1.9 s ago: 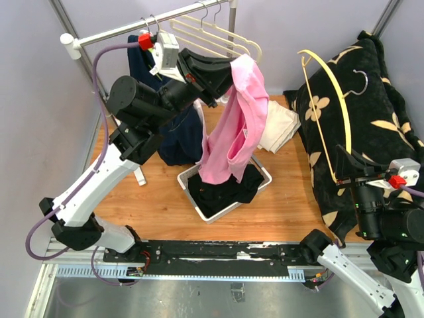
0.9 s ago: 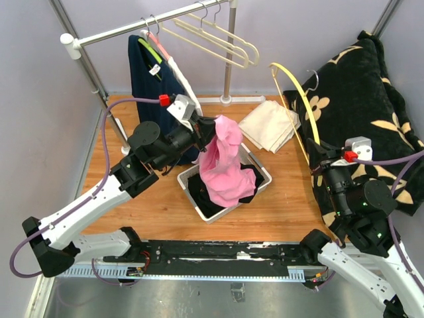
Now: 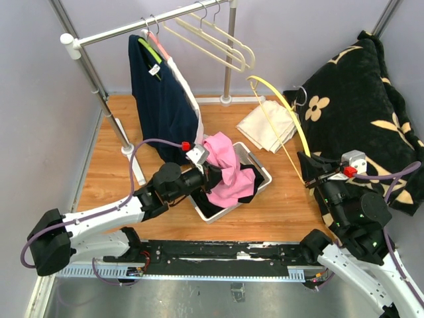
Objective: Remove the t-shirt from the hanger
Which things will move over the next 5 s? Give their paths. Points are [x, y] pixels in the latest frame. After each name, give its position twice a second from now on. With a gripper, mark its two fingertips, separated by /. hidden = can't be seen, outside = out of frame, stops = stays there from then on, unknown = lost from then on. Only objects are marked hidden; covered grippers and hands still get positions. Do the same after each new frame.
yellow hanger: [282, 125] [279, 126] [278, 126] [278, 126] [277, 126] [277, 127] [277, 128] [266, 132] [251, 126] [230, 104] [206, 71]
robot's left gripper: [228, 172]/[228, 172] [228, 184]/[228, 184] [232, 188]/[232, 189] [228, 187]/[234, 193] [226, 165]/[237, 176] [225, 162]/[240, 172] [230, 170]/[243, 178] [232, 169]/[244, 178] [218, 165]/[229, 177] [189, 164]/[201, 173] [179, 167]/[192, 174]
robot's right gripper: [300, 150]/[302, 149] [297, 151]/[300, 150] [297, 151]/[299, 150] [297, 151]/[299, 150] [296, 152]/[298, 151] [296, 152]/[298, 151] [295, 153]/[297, 152] [285, 152]/[288, 151] [265, 148]/[267, 147] [243, 122]/[245, 121] [225, 88]/[228, 87]

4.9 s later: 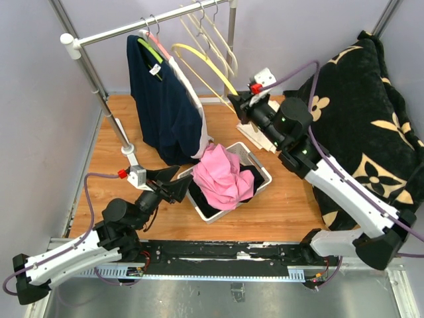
yellow hanger: [209, 74] [188, 53] [189, 48] [187, 55] [188, 54] [184, 54] [182, 53] [180, 53] [181, 53] [184, 53] [185, 54]
white t-shirt: [189, 99] [189, 99] [189, 99] [189, 99] [189, 99] [189, 99] [190, 99] [191, 99] [194, 97] [196, 90] [201, 92]
pink hanger: [164, 58] [164, 58] [164, 58] [164, 58] [164, 58] [164, 58] [164, 58] [164, 58] [164, 58] [173, 54] [181, 56]
robot's left gripper: [179, 166]/[192, 174] [171, 168]/[184, 174] [166, 168]/[179, 174] [166, 169]/[180, 175] [166, 170]/[180, 175] [164, 168]/[180, 175] [163, 168]/[179, 174] [162, 168]/[178, 174] [162, 168]/[178, 174] [163, 169]/[180, 175] [166, 168]/[183, 174]
robot's right gripper: [229, 94]/[231, 92] [206, 69]/[208, 68] [203, 57]/[205, 56] [198, 65]/[209, 58] [207, 62]/[219, 53] [186, 78]/[195, 68] [180, 81]/[188, 72] [179, 75]/[182, 71] [182, 71]/[184, 69] [190, 64]/[193, 62] [198, 64]/[201, 62]

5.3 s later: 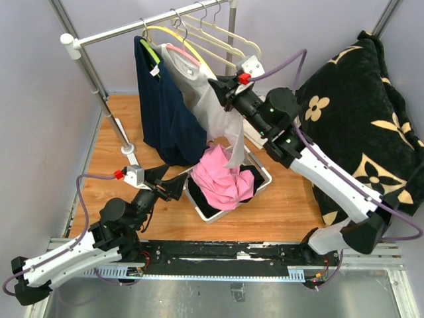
white t-shirt: [207, 103] [224, 98] [266, 98] [266, 116] [265, 130] [265, 144] [264, 155] stops
pink hanger: [187, 66] [216, 64] [281, 61] [271, 76] [266, 92] [261, 107] [257, 121] [256, 123] stops
robot's left gripper: [170, 165]/[187, 172] [177, 147]/[195, 157] [193, 134]/[211, 146] [199, 133]/[218, 146] [197, 133]/[216, 146] [197, 141]/[213, 154] [206, 132]/[226, 144] [223, 108]/[246, 119] [234, 105]/[234, 105] [248, 109]/[248, 109] [253, 113]/[264, 129]
robot's right gripper: [210, 78]/[212, 76] [248, 87]/[252, 84] [319, 101]/[323, 98] [307, 111]/[311, 108] [289, 127]/[292, 125] [291, 139]/[294, 137] [288, 143]/[291, 141] [287, 144]/[290, 142] [288, 144]/[290, 142] [289, 145]/[292, 143] [285, 146]/[288, 144]

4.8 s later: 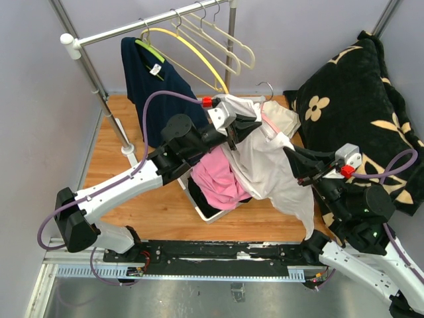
white t-shirt: [264, 158] [263, 158] [262, 159] [258, 155] [254, 151] [249, 144] [247, 141] [242, 140] [238, 139] stops
pink hanger: [256, 124] [254, 125] [253, 126] [249, 122] [245, 118] [240, 110] [232, 105] [227, 102] stops
robot's left gripper: [261, 121]/[262, 123] [243, 106]/[259, 125] [262, 95]/[275, 111] [268, 106]/[269, 107] [260, 102]/[261, 102] [253, 79]/[253, 80] [242, 75]/[243, 76] [235, 73]/[236, 74] [230, 69]/[230, 70] stops
robot's right gripper: [285, 145]/[288, 143] [285, 147]/[287, 145] [283, 148]/[286, 146] [282, 149]/[284, 147] [282, 154]/[299, 144] [283, 166]/[299, 156] [289, 165]/[299, 160] [304, 165]/[304, 165] [304, 167]/[304, 167] [301, 170]/[302, 170] [298, 172]/[299, 172]

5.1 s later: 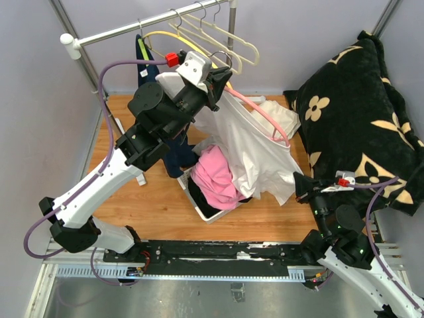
white t-shirt: [237, 140] [233, 135] [223, 129] [226, 137] [230, 146] [233, 150] [234, 151] stops
pink hanger: [224, 101] [231, 93] [227, 92] [235, 113] [244, 134] [249, 144] [252, 146] [255, 149] [258, 149] [261, 148] [263, 148]
robot's left gripper: [228, 68]/[229, 68] [232, 56]/[233, 57] [228, 59]/[229, 59] [240, 98]/[241, 99] [258, 116]/[259, 116] [265, 122]/[266, 123] [268, 124]/[269, 125] [269, 124]/[269, 125] [256, 118]/[267, 134] [244, 133]/[254, 148] [248, 136]/[252, 140]
robot's right gripper: [297, 171]/[297, 171] [294, 171]/[294, 171] [293, 172]/[307, 171] [318, 166]/[335, 162] [280, 161]/[297, 150] [271, 162]/[286, 152] [270, 163]/[278, 157] [273, 161]/[275, 160] [278, 161]/[280, 160] [282, 162]/[284, 160] [282, 163]/[284, 162]

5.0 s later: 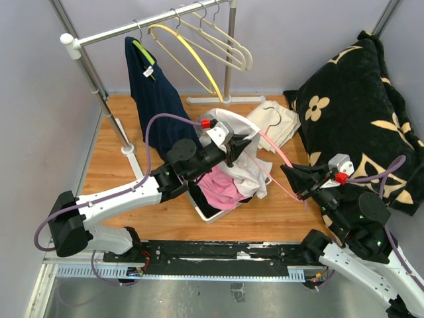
white t-shirt: [237, 151] [238, 151] [241, 145] [242, 143] [243, 146] [232, 118] [221, 102] [217, 102] [231, 128] [226, 152] [219, 175]
pink hanger: [263, 148] [273, 150] [288, 152] [303, 153] [324, 146] [329, 144] [325, 142] [323, 142] [324, 142] [321, 141] [311, 139]
robot's left gripper: [249, 137]/[251, 139] [246, 129]/[246, 129] [236, 97]/[236, 97] [239, 92]/[239, 92] [245, 102]/[245, 102] [243, 71]/[243, 71] [216, 33]/[217, 34] [202, 10]/[202, 11] [250, 53]/[250, 53] [236, 96]/[236, 97] [222, 134]/[223, 134]
robot's right gripper: [282, 163]/[284, 162] [293, 168]/[294, 167] [313, 176]/[315, 174] [331, 178]/[333, 177] [352, 174]/[354, 173] [349, 167]/[351, 166] [344, 163]/[346, 162] [342, 162]/[345, 162] [342, 162]/[345, 161] [340, 161]/[342, 161] [328, 158]/[331, 157]

